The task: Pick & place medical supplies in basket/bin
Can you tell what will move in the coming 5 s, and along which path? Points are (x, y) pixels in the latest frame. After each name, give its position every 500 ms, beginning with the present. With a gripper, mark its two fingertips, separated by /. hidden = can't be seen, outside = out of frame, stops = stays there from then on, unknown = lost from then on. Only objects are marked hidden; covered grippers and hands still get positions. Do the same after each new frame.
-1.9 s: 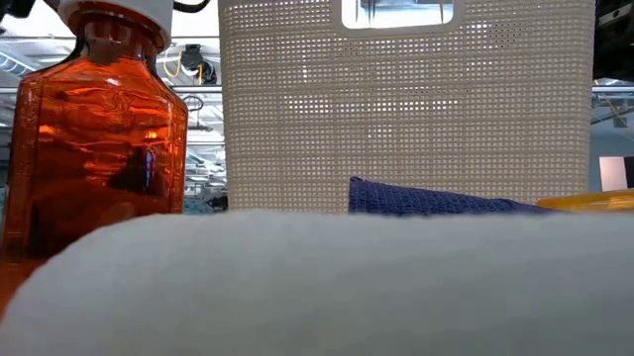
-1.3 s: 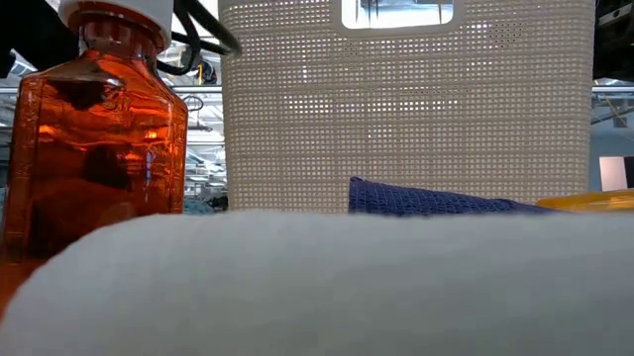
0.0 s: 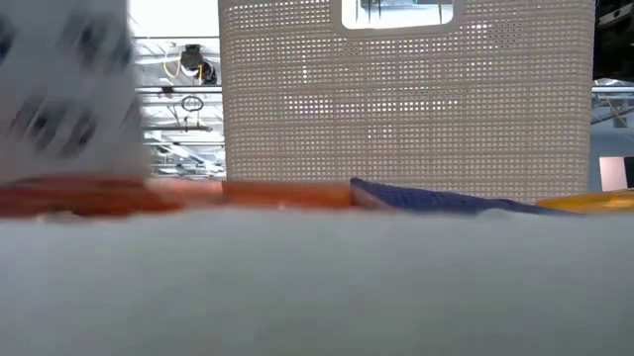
amber medicine bottle with white cap: (168, 252) (178, 265) (168, 272) (168, 269) (168, 269) (168, 269) (163, 273) (163, 273) (163, 273) hidden hidden
pale patterned cloth: (61, 89) hidden hidden hidden hidden (394, 25) (387, 129) (381, 172) (381, 188) hidden hidden
robot's left gripper: outside outside outside outside outside outside (382, 82)/(382, 82) (380, 98)/(380, 98) (366, 149)/(366, 149) (361, 153)/(359, 151) (345, 27)/(338, 15)
robot's right gripper: (492, 37)/(492, 37) (492, 37)/(492, 37) (492, 40)/(492, 40) (492, 38)/(492, 38) (494, 24)/(494, 24) (500, 13)/(500, 13) (501, 11)/(501, 11) (501, 11)/(501, 11) (501, 11)/(501, 11) (496, 17)/(496, 17) (495, 19)/(495, 19)

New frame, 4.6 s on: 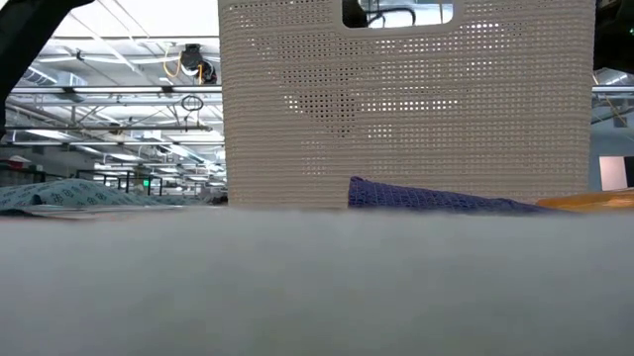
robot's left gripper: (363, 145)/(359, 141) outside outside outside (199, 45)/(199, 45) (199, 47)/(198, 47) (200, 47)/(198, 45) (200, 44)/(198, 42) (200, 45)/(197, 43) (198, 45)/(195, 42) (209, 59)/(208, 58)
robot's right gripper: (496, 17)/(496, 17) (495, 22)/(495, 22) (494, 24)/(494, 24) (494, 25)/(494, 25) (493, 33)/(493, 33) (509, 32)/(509, 32) (570, 111)/(563, 116) (619, 140)/(598, 145) outside/(624, 167) (614, 146)/(594, 158) (619, 171)/(609, 183)

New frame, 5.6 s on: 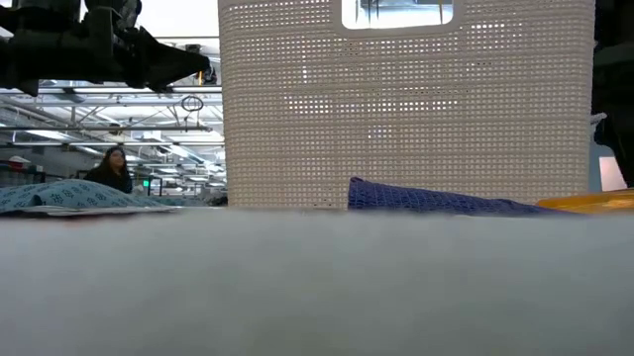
robot's right gripper: outside outside outside/(632, 181) outside outside outside outside outside outside outside outside

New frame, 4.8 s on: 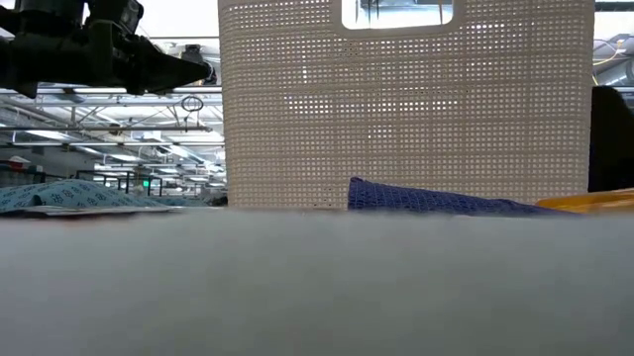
yellow-orange pill bottle: (606, 216) (606, 216) (606, 216) (607, 215) (610, 212) (614, 209) (602, 170) hidden hidden hidden hidden
dark blue bandage roll: (446, 210) (446, 210) (446, 210) (445, 210) (441, 213) (437, 215) (432, 214) (438, 216) stops
robot's right gripper: outside outside outside (632, 189)/outside outside outside outside outside outside outside outside

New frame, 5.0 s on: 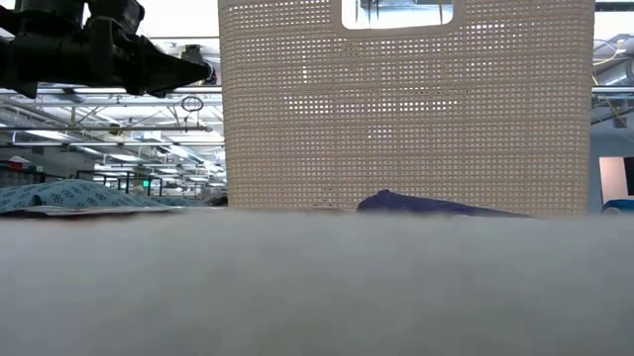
yellow-orange pill bottle: hidden (390, 27) (386, 88) (384, 111) hidden hidden hidden hidden hidden hidden hidden
robot's left gripper: (210, 70)/(209, 69) (210, 61)/(210, 61) (210, 63)/(210, 63) (211, 71)/(210, 71) (211, 74)/(210, 74) (211, 74)/(210, 74) (211, 74)/(210, 73) (211, 74)/(210, 74) (211, 76)/(210, 76) (211, 79)/(210, 80) (211, 85)/(211, 86)
robot's right gripper: outside (377, 46)/(379, 56) (391, 128)/(389, 130) (388, 132)/(380, 134) (398, 204)/(387, 202) (406, 226)/(396, 226) (404, 205)/(392, 205) (405, 105)/(401, 109) (450, 28)/(450, 28) outside outside

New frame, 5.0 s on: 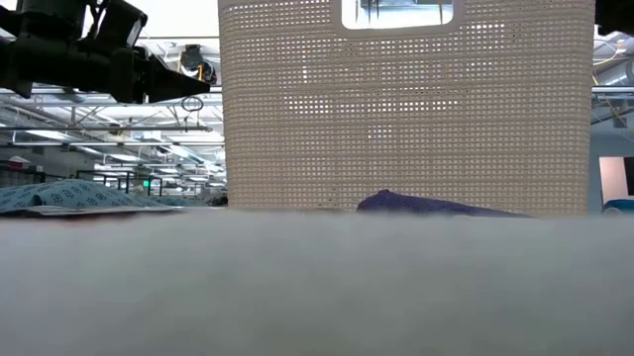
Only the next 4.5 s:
robot's left gripper: (211, 85)/(211, 86) (212, 86)/(212, 86) outside outside outside outside outside (266, 70)/outside (266, 135)/outside (267, 325)/outside

